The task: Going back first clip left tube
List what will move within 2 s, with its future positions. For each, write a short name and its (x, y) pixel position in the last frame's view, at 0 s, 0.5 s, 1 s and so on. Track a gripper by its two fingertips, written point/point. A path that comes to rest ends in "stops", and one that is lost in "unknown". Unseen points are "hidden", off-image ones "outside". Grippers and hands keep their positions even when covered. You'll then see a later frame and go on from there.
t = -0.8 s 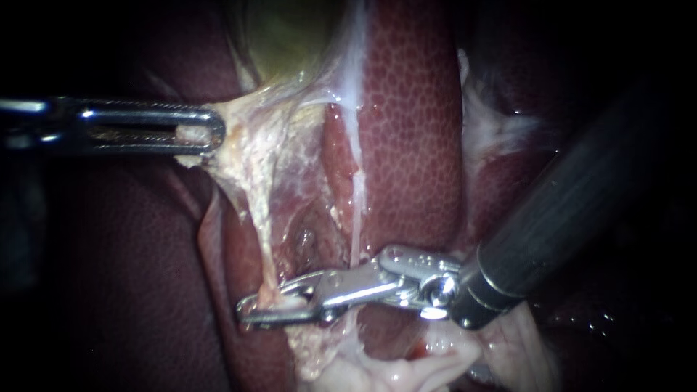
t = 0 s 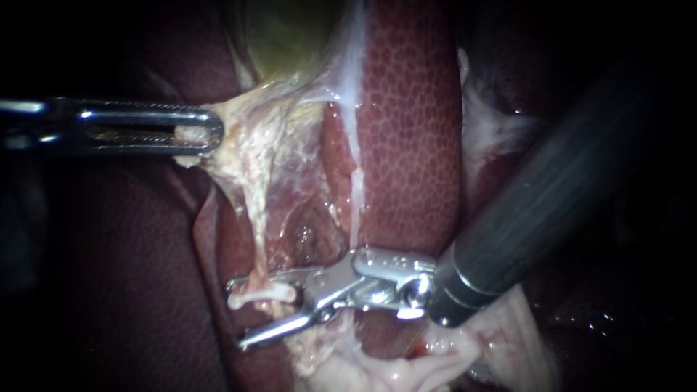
white surgical clip: (262, 295) (271, 295) (280, 295) (290, 296) (301, 296)
pale gallbladder neck and duct tissue: (251, 163) (250, 164) (249, 164) (260, 165) (274, 166)
left gripper: (223, 125)/(219, 140) (221, 125)/(217, 140) (219, 124)/(215, 140) (229, 125)/(225, 143) (241, 127)/(237, 145)
right gripper: (229, 286)/(240, 344) (267, 260)/(279, 320) (306, 234)/(318, 297) (350, 212)/(362, 277) (395, 191)/(408, 259)

